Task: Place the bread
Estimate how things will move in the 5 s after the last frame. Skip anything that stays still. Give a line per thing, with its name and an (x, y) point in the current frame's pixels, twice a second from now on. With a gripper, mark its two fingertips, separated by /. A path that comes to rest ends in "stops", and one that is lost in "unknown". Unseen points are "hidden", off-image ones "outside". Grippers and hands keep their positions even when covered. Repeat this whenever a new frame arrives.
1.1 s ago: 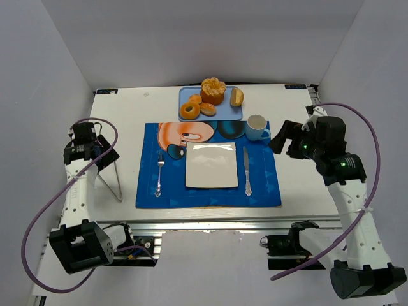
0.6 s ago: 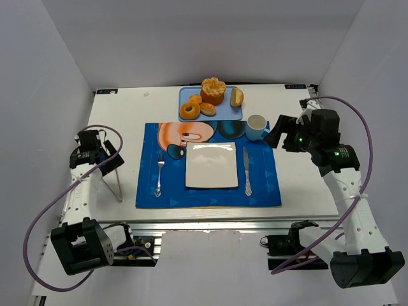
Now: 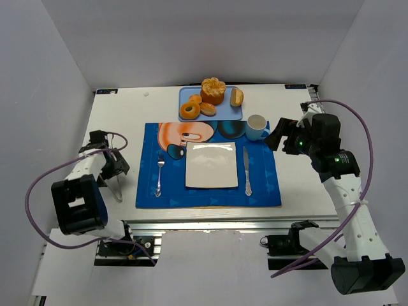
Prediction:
metal tongs: (110, 177) (112, 178) (103, 156) (150, 110) (171, 107) (177, 113) (175, 113) (175, 112) (174, 106) (176, 106) (179, 112)
robot's left gripper: (107, 185)/(124, 174) (108, 187)/(121, 178) (105, 163)/(111, 158) (141, 116)/(147, 112) (168, 113)/(176, 110) (172, 122)/(178, 121) (170, 125)/(181, 122) (170, 122)/(180, 119) (168, 119)/(177, 116) (170, 113)/(180, 110) (175, 120)/(185, 117)
robot's right gripper: (265, 139)/(284, 142) (264, 139)/(282, 141) (263, 137)/(281, 140) (260, 133)/(278, 136) (262, 131)/(280, 134) stops

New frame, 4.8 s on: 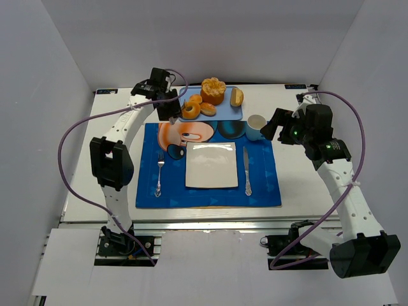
metal tongs: (178, 110) (181, 115) (182, 117) (182, 115) (175, 110) (202, 150) (209, 162) (204, 158) (174, 147) (106, 148) (112, 174)
golden bagel: (190, 110) (190, 110) (190, 110) (191, 109) (188, 104) (220, 144) (225, 157) (220, 155) stops
robot's left gripper: (173, 120)/(183, 117) (177, 124)/(186, 122) (179, 128)/(184, 126) (179, 124)/(184, 122) (172, 117)/(176, 116) (198, 154)/(203, 154) (203, 168)/(209, 169) (199, 166)/(207, 166) (161, 147)/(169, 145) (103, 165)/(108, 161) (107, 184)/(119, 176)
robot's right gripper: (262, 130)/(280, 133) (262, 130)/(280, 132) (262, 130)/(280, 132) (261, 130)/(279, 132) (261, 130)/(279, 132) (263, 128)/(281, 129) (264, 129)/(283, 131) (264, 129)/(283, 130) (260, 128)/(278, 130) (253, 129)/(271, 131) (253, 129)/(270, 131)

